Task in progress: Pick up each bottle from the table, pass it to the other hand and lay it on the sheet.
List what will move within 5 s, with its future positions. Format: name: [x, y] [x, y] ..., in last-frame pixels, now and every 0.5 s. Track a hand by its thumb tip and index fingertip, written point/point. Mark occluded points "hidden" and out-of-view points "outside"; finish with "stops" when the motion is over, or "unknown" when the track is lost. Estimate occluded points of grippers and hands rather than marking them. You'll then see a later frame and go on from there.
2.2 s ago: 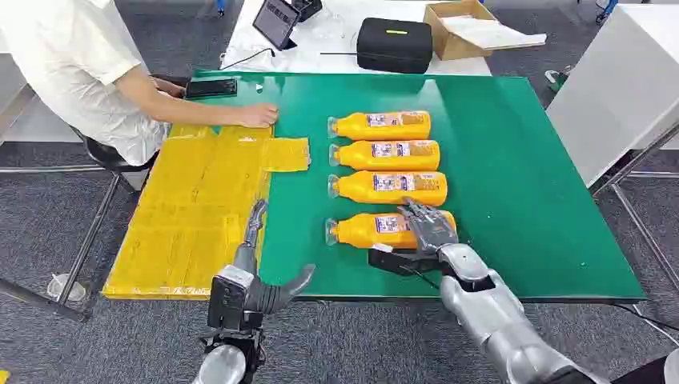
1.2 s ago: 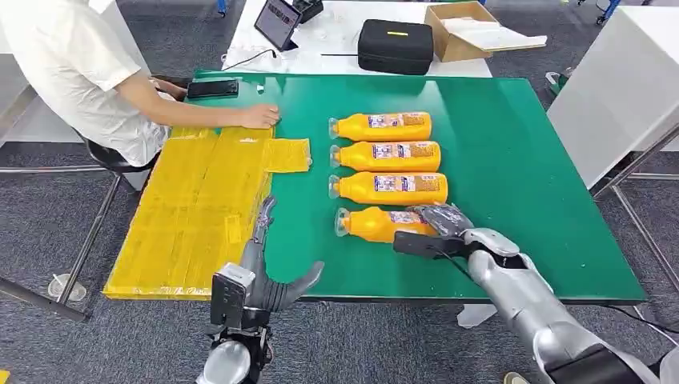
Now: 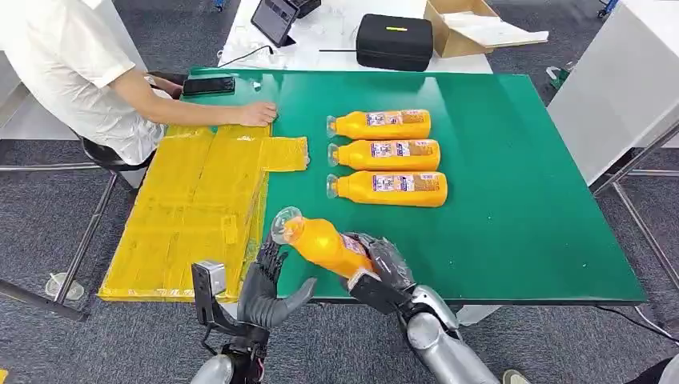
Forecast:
orange bottle: [327, 248] [296, 249] [285, 245] [278, 246] [272, 247] [236, 237] [207, 228] [201, 229] stops
orange bottle: [388, 188] [388, 188] [388, 188] [388, 188] [388, 188] [388, 188] [389, 188] [390, 189] [390, 204] [390, 227] [388, 229]
left robot hand: [315, 279]/[282, 233] [320, 284]/[286, 239] [316, 274]/[279, 230] [310, 265]/[278, 224] [303, 257]/[278, 219] [265, 236]/[230, 214] [233, 221]/[193, 209] [225, 230]/[204, 204] [224, 232]/[214, 197] [233, 225]/[225, 191] [247, 227]/[241, 188]
right robot hand: [350, 281]/[350, 234] [323, 286]/[318, 237] [310, 281]/[306, 233] [303, 282]/[299, 235] [296, 282]/[293, 238] [295, 293]/[305, 232] [301, 296]/[326, 225] [337, 272]/[382, 212] [358, 259]/[415, 206] [355, 263]/[411, 208] [349, 271]/[394, 214]
person's right hand: [269, 104]/[277, 109] [268, 104]/[276, 109] [268, 104]/[276, 109] [268, 104]/[276, 109] [268, 104]/[276, 109] [271, 102]/[279, 107] [281, 108]/[288, 115] [317, 151]/[322, 164] [337, 191]/[341, 207] [333, 182]/[338, 196] [282, 126]/[288, 134]
person's left hand: [174, 91]/[182, 88] [174, 91]/[182, 88] [174, 91]/[182, 88] [174, 91]/[182, 88] [174, 91]/[182, 88] [174, 91]/[182, 88] [174, 91]/[182, 88] outside outside outside [196, 73]/[205, 64]

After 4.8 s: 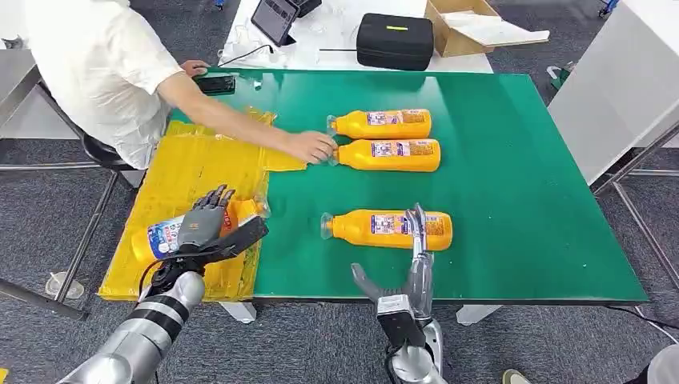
orange bottle: [197, 228] [197, 228] [207, 180] [218, 132] [220, 122] stops
orange bottle: [388, 229] [388, 229] [387, 226] [386, 223] [386, 219] [386, 214] [383, 212] [367, 216] [329, 220] [282, 236] [271, 231]
left robot hand: [238, 224]/[233, 190] [261, 231]/[254, 185] [292, 251]/[280, 195] [324, 272]/[306, 205] [333, 275]/[312, 205] [337, 274]/[314, 203] [342, 274]/[317, 202] [334, 277]/[299, 215] [324, 274]/[289, 219] [316, 259]/[271, 217] [308, 246]/[269, 204]
right robot hand: [353, 265]/[408, 210] [344, 280]/[371, 221] [363, 265]/[387, 208] [382, 250]/[403, 196] [389, 241]/[406, 195] [393, 232]/[405, 197] [390, 229]/[401, 197] [381, 250]/[389, 207] [346, 259]/[354, 209] [314, 278]/[306, 222] [300, 279]/[296, 221]
person's right hand: [330, 138]/[336, 147] [209, 107]/[214, 115] [209, 108]/[209, 118] [210, 108]/[203, 122] [235, 103]/[232, 115] [266, 96]/[269, 104] [280, 94]/[286, 101] [278, 94]/[286, 100] [280, 92]/[286, 99] [280, 92]/[286, 99] [312, 83]/[317, 92]
person's left hand: [203, 72]/[209, 65] [187, 75]/[198, 64] [181, 81]/[192, 73] [176, 86]/[185, 83] [175, 89]/[184, 87] [175, 92]/[184, 89] [174, 95]/[182, 92] outside outside outside outside

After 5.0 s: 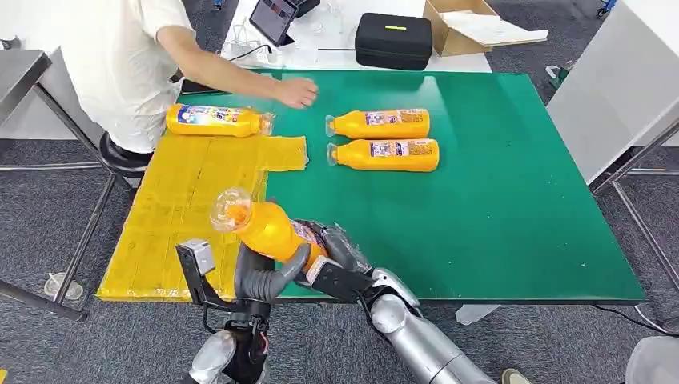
orange bottle: [271, 231] [267, 229] [243, 229] [218, 229] [212, 227] [230, 225] [238, 227] [231, 207] [215, 156] stops
orange bottle: [385, 155] [392, 157] [387, 186] [383, 216] [381, 233] [381, 233] [381, 233] [381, 232] [381, 229] [377, 220] [372, 211]
left robot hand: [308, 246]/[269, 204] [297, 239]/[255, 207] [273, 235]/[243, 205] [248, 232]/[232, 203] [244, 227]/[238, 199] [276, 231]/[279, 189] [313, 251]/[317, 187] [335, 265]/[324, 192] [344, 267]/[326, 189] [341, 256]/[308, 177] [337, 244]/[290, 164]
right robot hand: [300, 279]/[296, 221] [293, 291]/[292, 216] [344, 281]/[359, 211] [395, 272]/[426, 205] [424, 267]/[464, 202] [407, 266]/[448, 202] [389, 256]/[427, 195] [399, 245]/[419, 191] [398, 251]/[410, 200] [397, 248]/[404, 202] [396, 244]/[398, 204]
person's right hand: [312, 83]/[317, 92] [348, 151]/[352, 167] outside outside outside outside [210, 70]/[211, 82] [224, 162]/[215, 178] [206, 144]/[187, 159] [248, 119]/[242, 130] [290, 94]/[297, 101]

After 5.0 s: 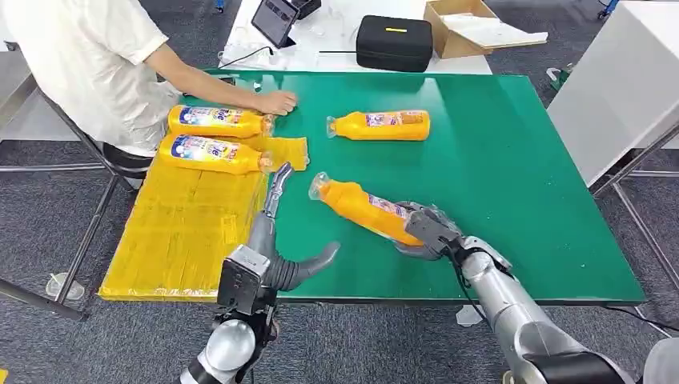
orange bottle: [372, 211] [344, 221] [315, 231] [295, 235] [261, 230] [213, 214] [205, 218] [223, 237] [233, 228] [243, 221] [243, 225]
orange bottle: [380, 124] [380, 124] [380, 123] [380, 123] [380, 124] [380, 163] [379, 203] [379, 227] stops
left robot hand: [337, 244]/[290, 164] [334, 249]/[289, 187] [330, 254]/[289, 209] [321, 247]/[278, 216] [290, 231]/[242, 210] [248, 221]/[192, 205] [237, 227]/[197, 206] [246, 242]/[240, 211] [257, 236]/[257, 206] [267, 231]/[274, 203] [293, 245]/[285, 189]
right robot hand: [396, 244]/[398, 204] [367, 261]/[371, 216] [339, 278]/[344, 228] [318, 287]/[324, 236] [336, 264]/[367, 211] [442, 241]/[499, 196] [476, 234]/[545, 196] [434, 228]/[509, 193] [430, 231]/[502, 195] [425, 232]/[495, 196] [407, 242]/[459, 194]
person's right hand: [290, 94]/[297, 101] [308, 103]/[313, 112] [326, 111]/[329, 124] [333, 115]/[336, 128] [345, 113]/[345, 128] [351, 154]/[342, 171] [350, 167]/[348, 183] [352, 143]/[366, 155] [311, 115]/[321, 124] [278, 92]/[284, 100] [247, 89]/[247, 99]
second person's hand: outside outside outside outside outside [674, 155]/[662, 163] [657, 169]/[641, 180] [628, 193]/[607, 208] outside outside outside

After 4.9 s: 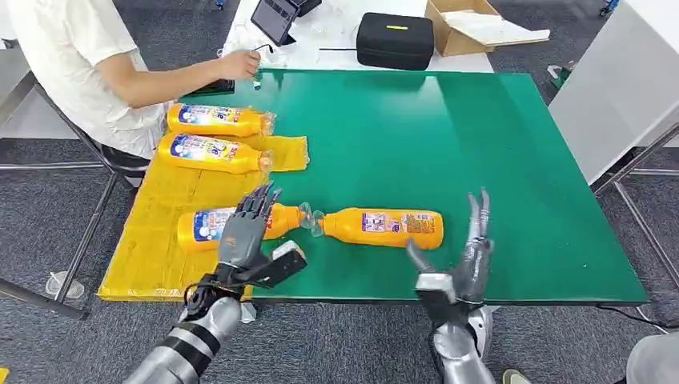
orange bottle: [243, 225] [243, 225] [232, 204] [221, 184] [210, 171] stops
orange bottle: [379, 227] [379, 227] [380, 220] [380, 214] [375, 208] [377, 210] [313, 224] [293, 217] [278, 212] [232, 202] [223, 212]
left robot hand: [287, 243]/[280, 189] [316, 252]/[306, 188] [330, 253]/[317, 185] [344, 254]/[328, 183] [355, 252]/[328, 177] [320, 239]/[272, 197] [332, 248]/[286, 207] [328, 240]/[282, 205] [307, 232]/[264, 196] [249, 223]/[210, 184] [239, 222]/[219, 188]
right robot hand: [410, 241]/[471, 194] [399, 248]/[411, 195] [397, 240]/[409, 196] [396, 233]/[408, 196] [400, 242]/[399, 200] [389, 252]/[405, 211] [341, 272]/[343, 220] [320, 269]/[326, 214] [327, 263]/[346, 206] [407, 237]/[460, 184] [439, 242]/[482, 190]
person's right hand: [256, 55]/[260, 64] [210, 225]/[197, 241] [219, 191]/[213, 211] [227, 157]/[229, 180] [229, 137]/[236, 161] [242, 50]/[247, 60] [297, 97]/[303, 103] stops

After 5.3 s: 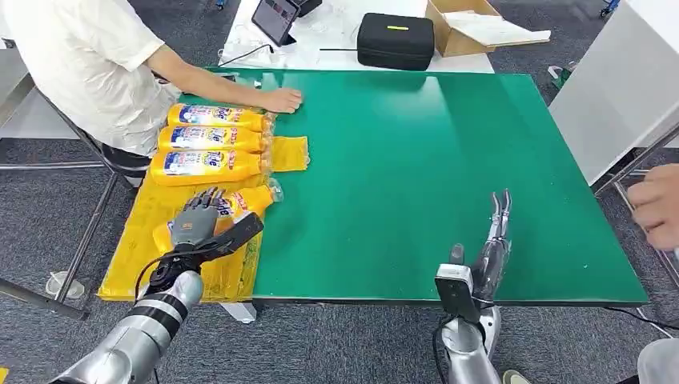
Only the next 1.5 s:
left robot hand: [233, 221]/[225, 190] [238, 221]/[233, 189] [246, 223]/[238, 182] [256, 228]/[243, 180]
right robot hand: [458, 245]/[494, 193] [452, 248]/[485, 196] [451, 251]/[484, 199] [452, 254]/[484, 202]
person's right hand: [296, 92]/[302, 99] [295, 92]/[301, 99] [286, 64]/[294, 63] [276, 29]/[285, 18]

